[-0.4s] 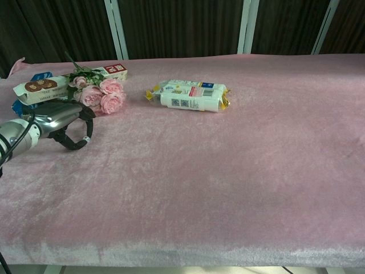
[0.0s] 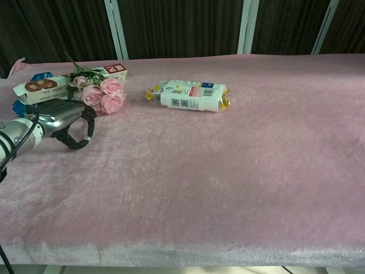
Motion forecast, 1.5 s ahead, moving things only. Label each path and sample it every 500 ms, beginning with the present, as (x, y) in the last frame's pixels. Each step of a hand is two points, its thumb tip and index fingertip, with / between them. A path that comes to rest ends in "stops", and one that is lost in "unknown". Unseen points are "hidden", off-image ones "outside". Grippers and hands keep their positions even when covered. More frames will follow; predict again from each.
small white die: (88, 139) (95, 124) (87, 155) (70, 210)
robot hand: (87, 142)/(90, 136) (93, 126)/(96, 121) (70, 122)/(94, 74) outside

